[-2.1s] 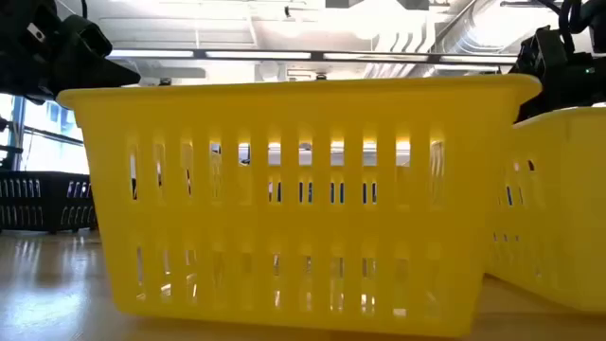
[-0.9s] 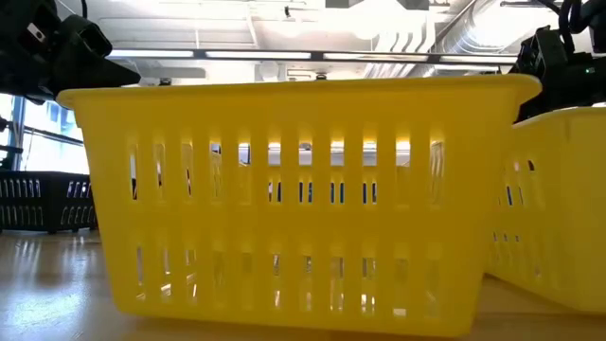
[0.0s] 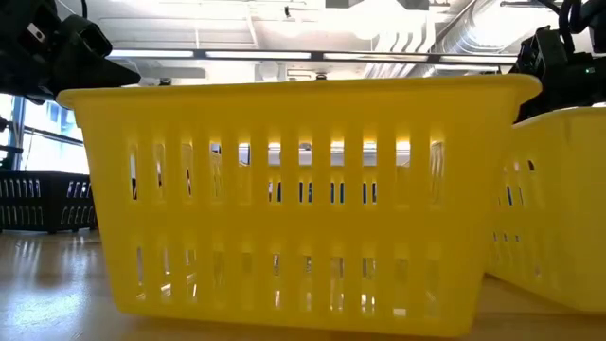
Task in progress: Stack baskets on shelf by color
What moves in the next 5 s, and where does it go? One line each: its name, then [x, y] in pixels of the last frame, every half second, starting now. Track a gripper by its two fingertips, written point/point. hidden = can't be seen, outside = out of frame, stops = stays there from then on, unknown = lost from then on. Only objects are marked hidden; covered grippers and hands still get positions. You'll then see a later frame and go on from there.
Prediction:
robot's right gripper: [462, 103]/[462, 110] [462, 103]/[462, 111] [462, 103]/[462, 111] [462, 100]/[462, 110] [461, 77]/[461, 90] [464, 29]/[465, 42] [470, 61]/[475, 68] [475, 106]/[480, 109] [479, 152]/[476, 148] [473, 158]/[464, 153] [477, 189]/[468, 182]

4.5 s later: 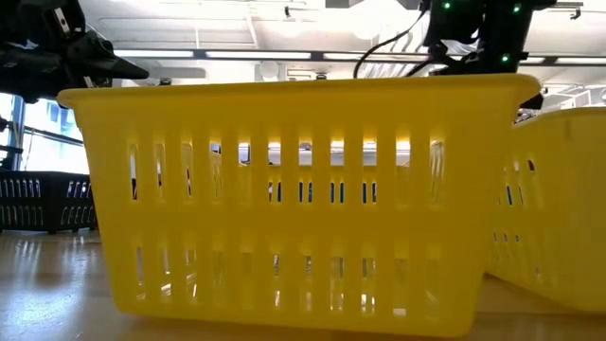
blue slotted basket: hidden hidden hidden hidden hidden hidden [401, 98] [376, 134] [362, 164] [352, 185] [350, 188]
robot's right gripper: [473, 158]/[464, 153] [477, 189]/[468, 182] [488, 212]/[480, 205] [506, 202]/[506, 202] [500, 160]/[500, 160] [439, 90]/[439, 90] [383, 88]/[383, 88] [371, 139]/[371, 139] [361, 156]/[361, 156] [362, 177]/[362, 177] [360, 178]/[360, 178]

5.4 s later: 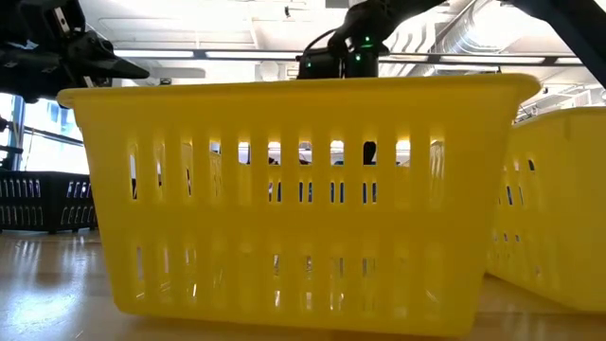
black slotted basket: [51, 201] [51, 201] [51, 201] [51, 201] [50, 198] [48, 190] [82, 163] [168, 105] [223, 92] [233, 147] [235, 172]
robot's left gripper: [155, 103]/[148, 77] [152, 52]/[137, 22] [109, 55]/[84, 23] [27, 110]/outside [23, 169]/outside [11, 203]/outside [78, 125]/[78, 125] [187, 62]/[187, 62] [225, 95]/[225, 95] [233, 141]/[233, 141] [227, 166]/[227, 166]
robot's right gripper: [360, 176]/[359, 174] [347, 141]/[348, 141] [335, 116]/[338, 117] [342, 105]/[345, 106] [342, 105]/[345, 106] [342, 105]/[345, 106] [341, 105]/[345, 106] [345, 106]/[352, 105] stops

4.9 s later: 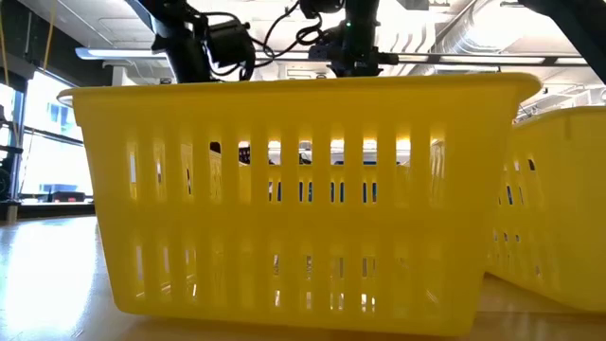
yellow slotted basket: [294, 201] [294, 201] [294, 201] [294, 201] [294, 201] [294, 201] [294, 201] [291, 201] [272, 200] [232, 199] [232, 199]
yellow slotted basket: [561, 208] [561, 208] [561, 208] [561, 208] [561, 208] [561, 208] [561, 208] [559, 200] [540, 148] [455, 71] [335, 62]
robot's left gripper: [228, 164]/[228, 164] [226, 168]/[226, 169] [226, 166]/[223, 169] [227, 134]/[225, 135] [237, 90]/[234, 88] [211, 31]/[206, 22] [201, 13]/[194, 1] [200, 13]/outside [192, 24]/[185, 14] [184, 28]/[173, 20] [180, 30]/[169, 23]
robot's right gripper: [345, 106]/[354, 106] [342, 94]/[352, 97] [353, 57]/[364, 63] outside outside outside outside outside outside [475, 23]/[475, 23] [336, 66]/[336, 66]

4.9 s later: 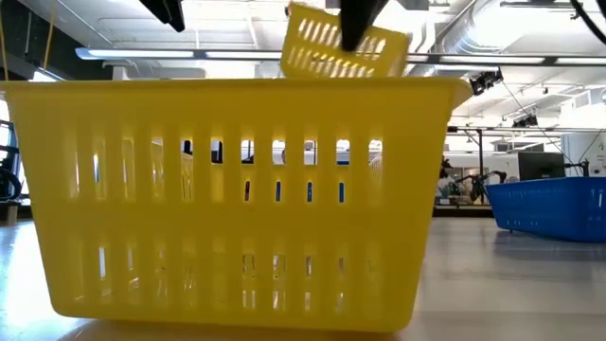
yellow slotted basket: [343, 53] [303, 97] [299, 142] [295, 169] [294, 175] hidden hidden hidden hidden hidden hidden
robot's left gripper: [180, 30]/[168, 23] [180, 40]/[172, 34] [181, 55]/[179, 55] [179, 60]/[179, 60] [179, 61]/[178, 60] [178, 61]/[177, 60] [165, 63]/[161, 59] [106, 53]/[97, 41] outside outside outside
robot's right gripper: [348, 55]/[348, 55] [307, 91]/[307, 91] [304, 120]/[304, 120] [308, 149]/[308, 149] [308, 164]/[308, 164] [302, 165]/[303, 163] [300, 131]/[303, 132] [288, 103]/[295, 106] [278, 82]/[285, 87] [277, 67]/[283, 74] [276, 66]/[283, 73]

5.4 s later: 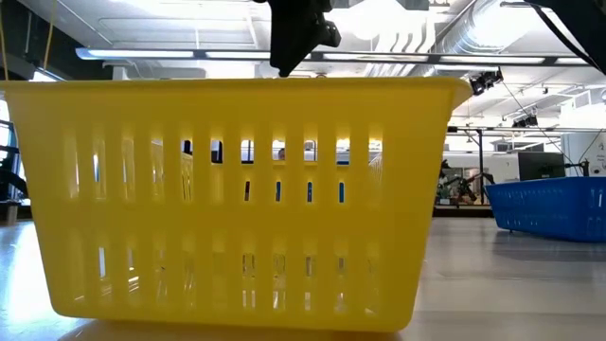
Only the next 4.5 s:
black slotted basket: hidden hidden [24, 104] [54, 75] [85, 46] [116, 17] [143, 30] [174, 44] [217, 63] [239, 83]
robot's left gripper: outside outside outside outside outside outside outside [131, 31]/[93, 21] [154, 53]/[129, 53] [157, 59]/[143, 59]
robot's right gripper: [276, 66]/[282, 73] [273, 44]/[278, 55] outside outside outside outside outside outside [230, 40]/[230, 40] [237, 74]/[237, 74]

